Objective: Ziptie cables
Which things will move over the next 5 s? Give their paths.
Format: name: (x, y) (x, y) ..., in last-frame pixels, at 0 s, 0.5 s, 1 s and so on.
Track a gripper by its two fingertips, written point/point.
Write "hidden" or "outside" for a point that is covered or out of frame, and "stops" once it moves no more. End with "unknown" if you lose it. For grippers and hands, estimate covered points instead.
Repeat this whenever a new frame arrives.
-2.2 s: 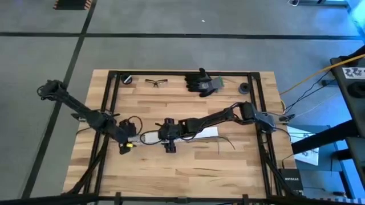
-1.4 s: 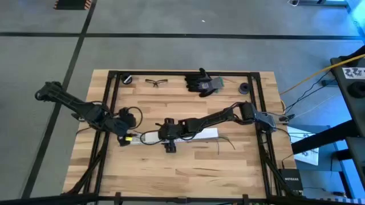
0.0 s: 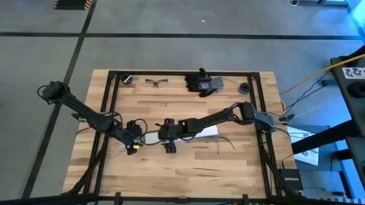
right gripper: (160, 142)/(160, 132) (160, 141)/(160, 130) (161, 139)/(160, 128) (159, 135)/(159, 128) (157, 130)/(158, 129) (157, 131)/(158, 130) (157, 130)/(158, 129) (158, 132)/(159, 130) stops

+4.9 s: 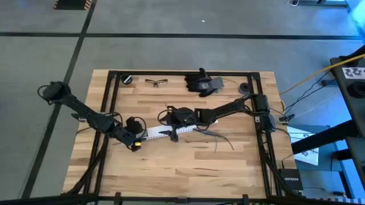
white slotted cable duct: (180, 128) (180, 128) (180, 128) (180, 128) (180, 128) (180, 127) (179, 127) (178, 127) (175, 128) (171, 128) (169, 129)
right gripper: (159, 133)/(160, 131) (159, 132)/(160, 131) (159, 131)/(160, 130) (159, 132)/(160, 131) (159, 135)/(160, 133) (158, 138)/(158, 136) (156, 137)/(157, 136) (154, 137)/(155, 135) (150, 138)/(151, 136) (147, 139)/(148, 136) (145, 139)/(146, 136)

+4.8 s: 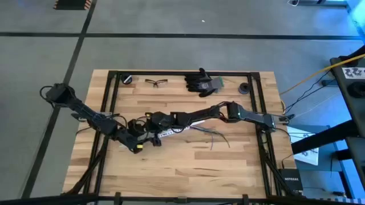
left gripper: (149, 140)/(147, 135) (147, 138)/(146, 133) (143, 139)/(141, 133) (137, 142)/(135, 133) stops
right gripper: (145, 140)/(145, 137) (146, 137)/(147, 135) (148, 137)/(150, 135) (152, 138)/(154, 136) (154, 138)/(155, 137) (152, 142)/(153, 141) (151, 142)/(152, 138) (148, 139)/(148, 134) (149, 141)/(148, 132) stops

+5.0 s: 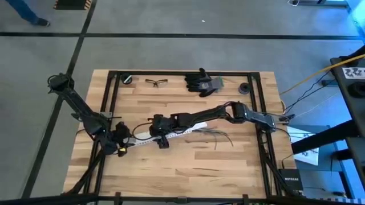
white slotted cable duct: (169, 133) (167, 134) (165, 135) (165, 135) (165, 135) (166, 135) (166, 135) (164, 135) (163, 136) (160, 136) (159, 135)
right gripper: (152, 141)/(151, 132) (149, 142)/(148, 133) (147, 143)/(146, 134) (147, 143)/(146, 134) (147, 143)/(146, 134) (148, 143)/(146, 134) (145, 144)/(145, 134) (143, 145)/(142, 135) (140, 145)/(140, 136) (136, 146)/(135, 136) (134, 145)/(134, 136)

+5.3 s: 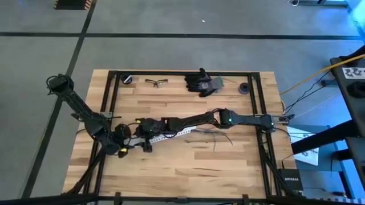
white slotted cable duct: (159, 134) (159, 133) (159, 133) (162, 133) (167, 132) (168, 132) (169, 132) (169, 133) stops
bundle of thin cables: (175, 133) (175, 133) (175, 133) (177, 132) (181, 132) (182, 132) (183, 132) stops
left gripper: (135, 147)/(133, 138) (129, 143)/(128, 134) (122, 149)/(121, 137) (120, 151)/(119, 137) (123, 149)/(121, 136) (128, 147)/(127, 134) (132, 145)/(131, 133) (133, 147)/(131, 135) (132, 151)/(130, 136) (131, 150)/(130, 137) (132, 148)/(131, 135)
right gripper: (134, 145)/(133, 135) (143, 133)/(143, 124) (146, 138)/(146, 129) (152, 138)/(151, 129) (158, 138)/(157, 129) (158, 138)/(157, 129) (158, 138)/(157, 129) (158, 139)/(157, 130) (157, 139)/(156, 130) (157, 140)/(156, 130) (157, 142)/(156, 133)

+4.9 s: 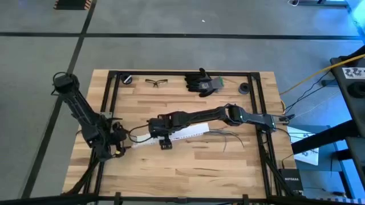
white slotted cable duct: (171, 134) (171, 135) (172, 133) (172, 133) (172, 132) (173, 132) (173, 132) (171, 132) (168, 132) (164, 133) (160, 134)
left gripper: (132, 146)/(130, 133) (132, 155)/(133, 140) (136, 147)/(135, 136) (138, 146)/(136, 134) (139, 144)/(137, 134) (139, 143)/(137, 133) (139, 143)/(137, 133) (138, 143)/(137, 133) stops
right gripper: (157, 142)/(156, 133) (157, 142)/(156, 133) (156, 141)/(155, 132) (152, 142)/(151, 132) (145, 140)/(144, 132) (145, 137)/(145, 131) (156, 136)/(155, 129) (155, 140)/(154, 130) (152, 140)/(150, 130) (147, 140)/(146, 131) (142, 142)/(141, 132)

